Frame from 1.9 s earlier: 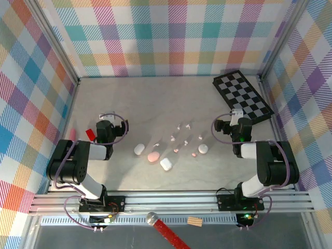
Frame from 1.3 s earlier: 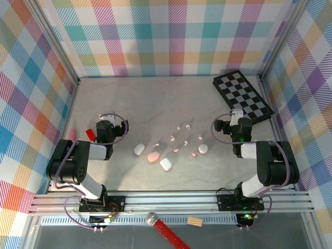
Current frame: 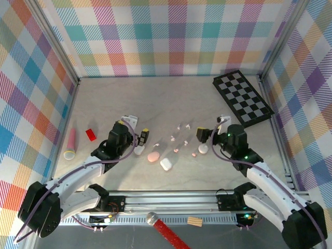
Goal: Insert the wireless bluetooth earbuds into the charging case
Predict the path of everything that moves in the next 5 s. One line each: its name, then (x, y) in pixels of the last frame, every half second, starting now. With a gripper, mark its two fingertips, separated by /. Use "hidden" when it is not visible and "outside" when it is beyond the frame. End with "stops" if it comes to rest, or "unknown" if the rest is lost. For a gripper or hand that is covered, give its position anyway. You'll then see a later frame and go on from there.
white rectangular charging case: (166, 164) (166, 164) hidden hidden hidden (173, 144) (170, 146) (169, 145) (170, 144) stops
robot's left gripper: (127, 123)/(145, 129) (127, 129)/(145, 135) (126, 131)/(144, 137) (126, 132)/(144, 138) (125, 131)/(143, 136) (137, 136)/(151, 138) (155, 144)/(164, 144) (164, 146)/(170, 145) (169, 146)/(169, 146) (166, 143)/(167, 144) (169, 143)/(170, 145)
robot's right gripper: (199, 128)/(215, 126) (175, 156)/(191, 149) (163, 168)/(177, 160) (163, 168)/(172, 163) (167, 167)/(173, 162) (175, 149)/(179, 143) (172, 152)/(175, 144) (171, 150)/(174, 143) (170, 150)/(174, 140) (177, 145)/(186, 128) (175, 142)/(184, 129)

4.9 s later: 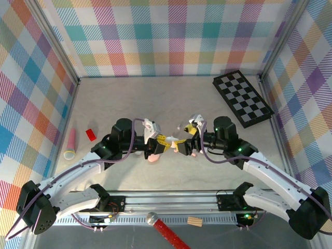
white rectangular charging case: (172, 142) (172, 142) (172, 141) (166, 135) (158, 130) (152, 128) (151, 128) (152, 129) (153, 130) (154, 131) (155, 132)
white earbud 1: hidden hidden hidden hidden (173, 138) hidden hidden hidden (173, 131) (172, 131) (175, 130)
robot's left gripper: (169, 143)/(170, 145) (168, 142)/(169, 144) (169, 145)/(169, 148) (165, 138)/(165, 140) (157, 133)/(158, 135) (149, 131)/(150, 132) (149, 132)/(151, 134) (151, 133)/(152, 135) stops
robot's right gripper: (175, 143)/(184, 130) (175, 137)/(185, 125) (184, 123)/(198, 116) (193, 126)/(206, 127) (184, 128)/(192, 131) (165, 141)/(173, 142) (166, 137)/(173, 139) (167, 131)/(174, 133) (175, 128)/(181, 132) (171, 129)/(176, 131) (171, 130)/(174, 131)

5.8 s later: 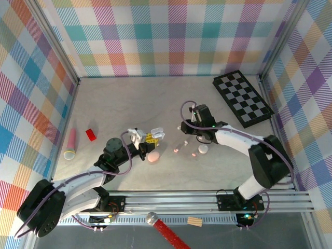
white rectangular charging case: (158, 134) (162, 133) (164, 132) (165, 131) (165, 131) stops
white earbud 1: (181, 128) hidden hidden hidden hidden hidden hidden hidden (169, 131) (168, 131) hidden
robot's left gripper: (156, 137)/(157, 139) (160, 135)/(162, 137) (162, 134)/(164, 136) (163, 134)/(164, 136) (163, 134)/(164, 136) stops
robot's right gripper: (182, 126)/(185, 126) (183, 125)/(186, 124) (173, 128)/(176, 126) (166, 130)/(168, 128) (166, 130)/(168, 128) (166, 130)/(168, 128) (166, 132)/(168, 129) (164, 135)/(167, 132) (170, 131)/(179, 124) (173, 128)/(180, 124) (164, 134)/(167, 132)

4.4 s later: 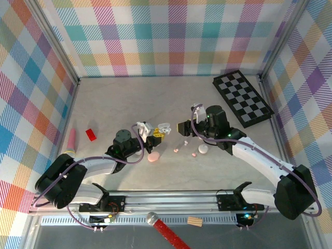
robot's right gripper: (177, 126)/(186, 122) (164, 133)/(167, 131) (166, 129)/(168, 128) (164, 130)/(166, 128) (166, 128)/(168, 127) (184, 118)/(193, 117) (187, 121)/(194, 122) (186, 125)/(191, 126) (187, 126)/(191, 127) (188, 127)/(191, 127) (189, 135)/(194, 136)

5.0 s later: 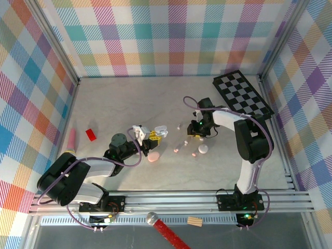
white earbud 2: hidden (191, 135) (191, 135) (192, 135) (192, 135) (183, 126) (175, 125) (169, 126) (165, 127) stops
robot's right gripper: (189, 135)/(194, 136) (188, 130)/(193, 131) (189, 133)/(193, 134) (190, 134)/(193, 135) (191, 134)/(193, 134) (185, 122)/(187, 121) (173, 124)/(175, 122) (170, 124)/(172, 123) (168, 125)/(169, 123) (167, 125)/(169, 124) (166, 128)/(170, 125)

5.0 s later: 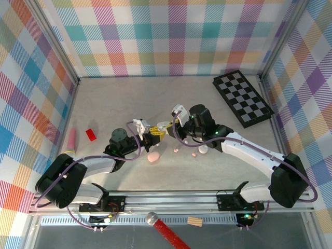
white rectangular charging case: (164, 128) (163, 129) (163, 131) (163, 133) (164, 135) (167, 136) (168, 136) (177, 125) (185, 117) (187, 115) (188, 116)
robot's left gripper: (162, 131)/(163, 132) (161, 132)/(162, 133) (161, 134)/(162, 136) (161, 135)/(162, 137) (161, 135)/(162, 137) (165, 136)/(165, 139) (166, 137)/(166, 139) (159, 126)/(167, 141) (152, 130)/(163, 145) (151, 128)/(162, 143) (150, 135)/(158, 151)
robot's right gripper: (166, 128)/(170, 125) (166, 126)/(175, 119) (160, 119)/(165, 117) (162, 127)/(166, 126) (167, 131)/(172, 126) (170, 142)/(172, 133) (171, 139)/(172, 135) (181, 127)/(183, 125) (187, 117)/(189, 118) (187, 115)/(193, 119) (189, 116)/(198, 121)

